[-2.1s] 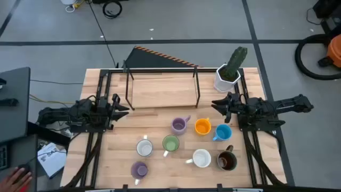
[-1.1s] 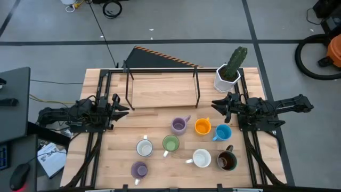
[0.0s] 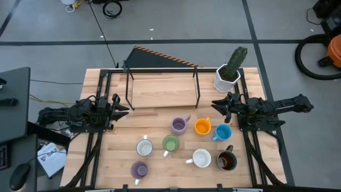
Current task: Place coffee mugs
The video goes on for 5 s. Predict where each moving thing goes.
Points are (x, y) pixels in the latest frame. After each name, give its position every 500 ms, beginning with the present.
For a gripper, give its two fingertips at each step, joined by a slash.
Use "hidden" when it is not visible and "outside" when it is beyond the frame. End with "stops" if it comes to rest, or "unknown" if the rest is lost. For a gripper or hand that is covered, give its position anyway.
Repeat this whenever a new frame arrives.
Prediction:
robot's left gripper: (129, 109)/(128, 113) (129, 109)/(128, 113) (128, 105)/(128, 108) (128, 105)/(128, 108) (122, 108)/(120, 111) (128, 110)/(127, 114) (127, 104)/(127, 108) stops
robot's right gripper: (211, 105)/(212, 101) (211, 105)/(212, 101) (212, 103)/(212, 99) (214, 102)/(213, 99) (206, 106)/(205, 102) (183, 114)/(183, 109) (173, 126)/(174, 121) (174, 132)/(176, 124) (173, 132)/(176, 125) (176, 131)/(178, 127) (179, 133)/(179, 132)

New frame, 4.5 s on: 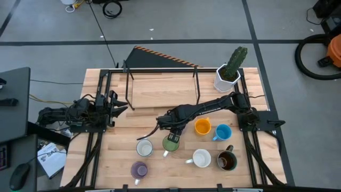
ribbed lavender mug: (180, 125) hidden hidden hidden hidden hidden hidden hidden (185, 80) stops
robot's right gripper: (176, 131)/(178, 127) (179, 133)/(179, 132) (182, 128)/(182, 127) (181, 122)/(180, 120) (182, 109)/(182, 107) (184, 93)/(183, 92) (185, 87)/(185, 86) (188, 84)/(188, 83) (188, 84)/(188, 82) (188, 85)/(186, 81) (187, 82)/(186, 77)

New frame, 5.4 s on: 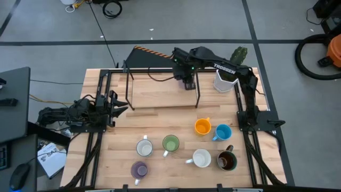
orange mug: (202, 126) (202, 126) (202, 126) (202, 126) (200, 124) (188, 118) hidden hidden (168, 93) hidden (167, 81)
robot's right gripper: (182, 83)/(181, 77) (171, 107)/(171, 101) (188, 126)/(191, 121) (196, 132)/(200, 128) (196, 133)/(198, 130) (189, 130)/(189, 129) (180, 114)/(181, 113) (179, 103)/(179, 102) (169, 96)/(169, 95) (169, 83)/(169, 82) (170, 86)/(170, 85)

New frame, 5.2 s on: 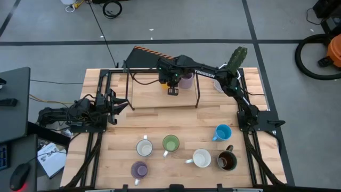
robot's left gripper: (128, 100)/(128, 104) (128, 100)/(128, 104) (128, 100)/(128, 104) (128, 100)/(128, 104) (128, 100)/(128, 104) (130, 97)/(130, 100) (139, 87)/(141, 90) (149, 76)/(150, 79) (153, 73)/(155, 76) stops
robot's right gripper: (170, 85)/(170, 84) (172, 85)/(172, 83) (170, 83)/(170, 81) (170, 83)/(170, 80) (169, 84)/(169, 80) (169, 85)/(169, 81) (175, 82)/(175, 77) (176, 81)/(177, 76) (177, 79)/(178, 74) stops

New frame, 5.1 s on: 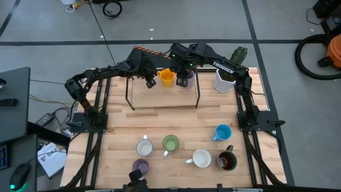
robot's left gripper: (154, 74)/(155, 77) (146, 70)/(147, 72) (139, 74)/(140, 76) (139, 82)/(140, 84) (133, 88)/(134, 90) (131, 92)/(132, 94) stops
robot's right gripper: (178, 78)/(179, 73) (171, 76)/(172, 70) (170, 75)/(170, 70) (166, 77)/(166, 72) (169, 82)/(168, 77) (170, 84)/(170, 80) (168, 83)/(168, 82) (168, 83)/(168, 82) (168, 80)/(169, 79) stops

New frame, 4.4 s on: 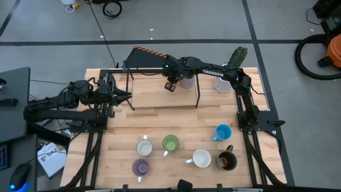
white mug with dark rim: (144, 147) (144, 147) (144, 147) (144, 147) (144, 147) (144, 147) (144, 147) (144, 147) (144, 147) (142, 144) (141, 140)
robot's left gripper: (132, 94)/(132, 96) (132, 94)/(132, 96) (132, 94)/(132, 97) (132, 94)/(132, 97) (133, 97)/(133, 100) (141, 112)/(141, 114) (138, 136)/(138, 138) (139, 151)/(137, 154) (140, 151)/(138, 157) (140, 150)/(138, 154) (137, 147)/(136, 148)
robot's right gripper: (169, 80)/(170, 79) (169, 80)/(170, 78) (168, 80)/(170, 77) (168, 78)/(169, 75) (164, 85)/(165, 82) (164, 112)/(164, 108) (170, 119)/(170, 115) (176, 116)/(176, 112) stops

